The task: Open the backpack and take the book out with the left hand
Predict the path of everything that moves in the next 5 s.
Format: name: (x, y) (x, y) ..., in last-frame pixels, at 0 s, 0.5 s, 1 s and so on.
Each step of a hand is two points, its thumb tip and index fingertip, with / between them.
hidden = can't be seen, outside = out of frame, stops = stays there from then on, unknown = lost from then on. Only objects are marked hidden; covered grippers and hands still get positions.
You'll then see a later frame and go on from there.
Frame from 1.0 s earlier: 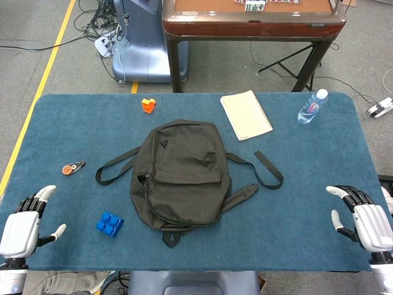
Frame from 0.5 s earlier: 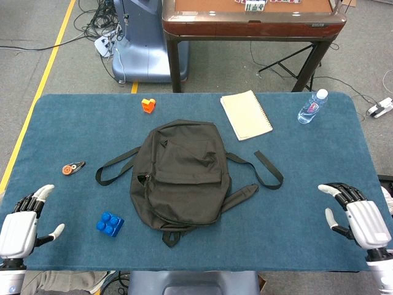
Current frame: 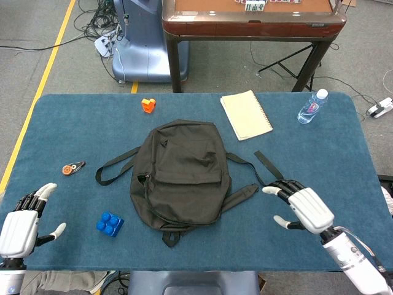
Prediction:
left robot hand: (65, 224)/(56, 184) (62, 226)/(53, 187) (60, 227)/(51, 188) (56, 227)/(47, 189) (55, 225)/(47, 186) (69, 214)/(66, 180) (131, 210)/(137, 187) (168, 206)/(172, 186) (183, 204)/(188, 185) (178, 202)/(187, 183) (174, 198)/(184, 180)
right robot hand: (274, 217)/(263, 189) (225, 225)/(208, 198) (199, 231)/(182, 205) (187, 219)/(173, 194) (189, 198)/(181, 189) (193, 177)/(189, 168) (200, 156)/(198, 146) (200, 153)/(199, 143) (200, 153)/(199, 144) (201, 156)/(199, 147) (201, 158)/(200, 149)

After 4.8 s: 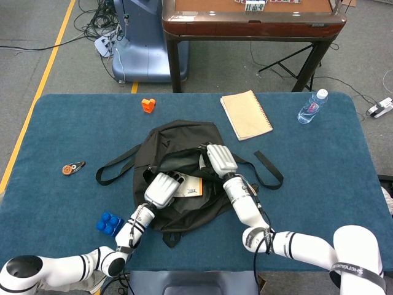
black backpack: (182, 176) (182, 174) (182, 173) (183, 172) (184, 172) (183, 172) (177, 173) (174, 173) (173, 181) stops
white and yellow book: (182, 179) (181, 179) (181, 178) (181, 174) (181, 167) (174, 166) (167, 166) (164, 165) (151, 165) (136, 140) (131, 124)
left robot hand: (174, 199)/(184, 181) (174, 196)/(183, 178) (173, 192)/(181, 175) (171, 186)/(179, 170) (168, 180)/(174, 162) (163, 170)/(164, 159) (155, 164)/(154, 156) (152, 156)/(150, 149) (145, 146)/(143, 138) (137, 132)/(135, 124) (136, 127)/(135, 120)
right robot hand: (201, 157)/(200, 148) (201, 158)/(201, 149) (202, 159)/(201, 149) (204, 155)/(204, 146) (209, 146)/(209, 137) (212, 143)/(212, 135) (209, 149)/(209, 140) (206, 158)/(205, 149) (202, 170)/(200, 160) (201, 191)/(191, 170) (206, 205)/(190, 171)

